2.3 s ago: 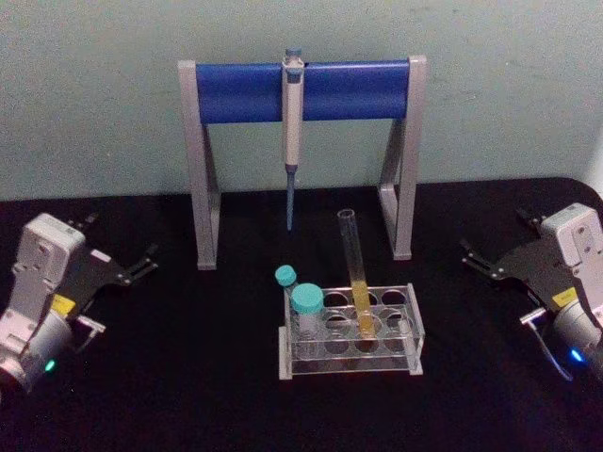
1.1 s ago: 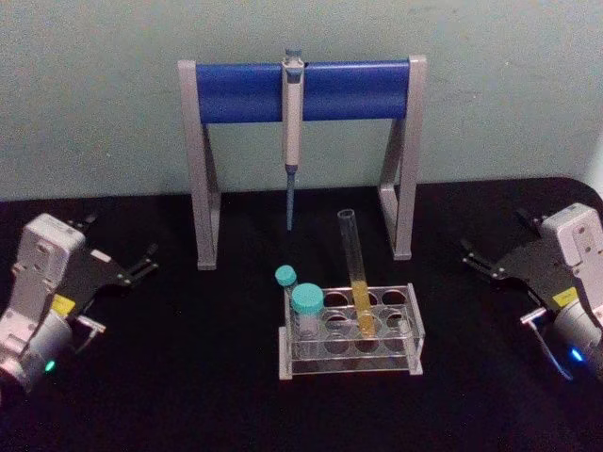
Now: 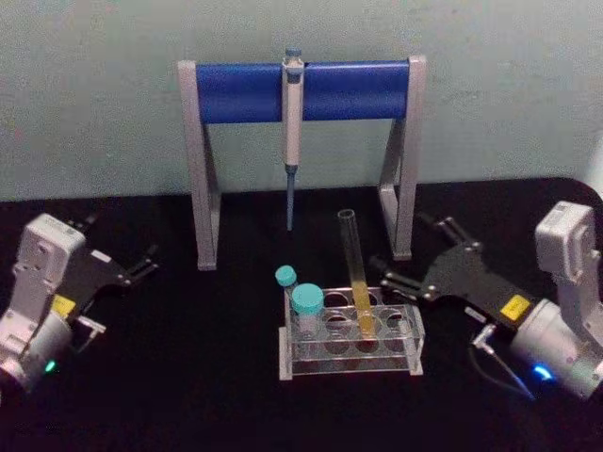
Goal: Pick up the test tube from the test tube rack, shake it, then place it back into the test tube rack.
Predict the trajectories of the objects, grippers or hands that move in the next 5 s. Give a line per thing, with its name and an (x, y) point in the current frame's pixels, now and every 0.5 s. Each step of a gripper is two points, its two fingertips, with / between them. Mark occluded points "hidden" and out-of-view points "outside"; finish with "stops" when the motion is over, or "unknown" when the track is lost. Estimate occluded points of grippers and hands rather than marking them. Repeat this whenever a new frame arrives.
glass test tube with yellow liquid: (357, 280) (357, 280) (357, 280) (357, 280) (357, 280) (357, 280) (359, 278) (369, 246) (384, 192) (391, 179) (392, 185)
robot's right gripper: (374, 258)/(419, 215) (336, 259)/(377, 219) (331, 258)/(372, 222) (330, 256)/(371, 221) (331, 255)/(369, 223) (340, 246)/(360, 230) (347, 242)/(357, 234) (349, 232)/(359, 224) (376, 165)/(387, 156) (403, 139)/(416, 131) (388, 152)/(400, 143)

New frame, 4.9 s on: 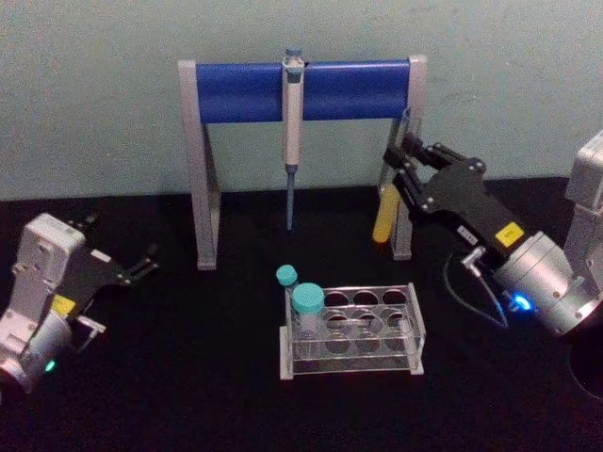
glass test tube with yellow liquid: (396, 177) (378, 218) (400, 210) (422, 202) (380, 202) (399, 253) (453, 237) (415, 195) (372, 222) (421, 239) (424, 201)
robot's right gripper: (396, 146)/(409, 137) (375, 186)/(385, 175) (426, 210)/(436, 199) (415, 172)/(426, 162) (378, 169)/(388, 160) (402, 212)/(410, 203) (448, 205)/(458, 196) (412, 164)/(423, 155) (369, 189)/(377, 179) (423, 210)/(432, 200) (418, 167)/(429, 158)

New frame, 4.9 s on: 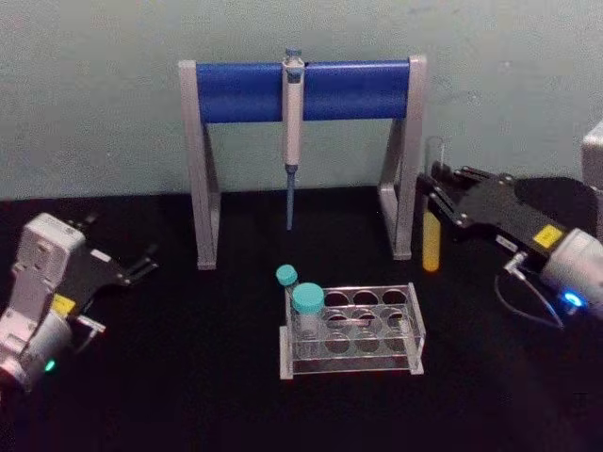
glass test tube with yellow liquid: (432, 205) (388, 182) (388, 218) (393, 228) (386, 227) (378, 233) (372, 240) (367, 247) (363, 260) (361, 268) (360, 275)
robot's right gripper: (426, 175)/(437, 166) (387, 150)/(397, 141) (383, 195)/(391, 186) (391, 195)/(400, 186) (383, 194)/(392, 184) (374, 202)/(383, 193) (367, 210)/(377, 200) (362, 215)/(371, 206) (355, 228)/(363, 219) (353, 237)/(361, 228) (351, 243)/(359, 234)

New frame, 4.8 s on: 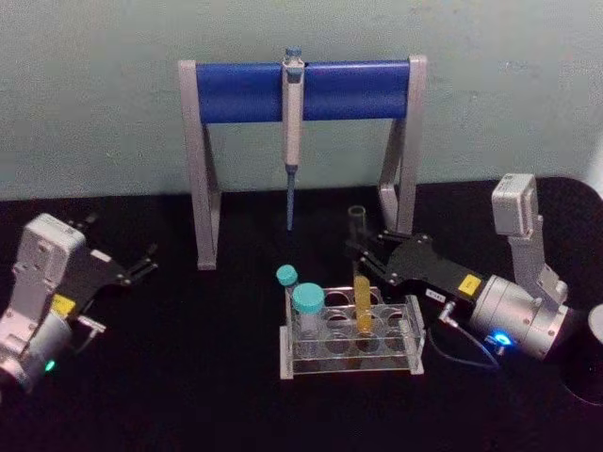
robot's right gripper: (352, 241)/(360, 232) (350, 247)/(358, 238) (351, 248)/(360, 239) (351, 248)/(360, 239) (342, 256)/(364, 232) (337, 263)/(371, 226) (338, 257)/(372, 219) (393, 185)/(444, 157) (433, 231)/(487, 217) (433, 243)/(487, 230) (433, 242)/(486, 229)

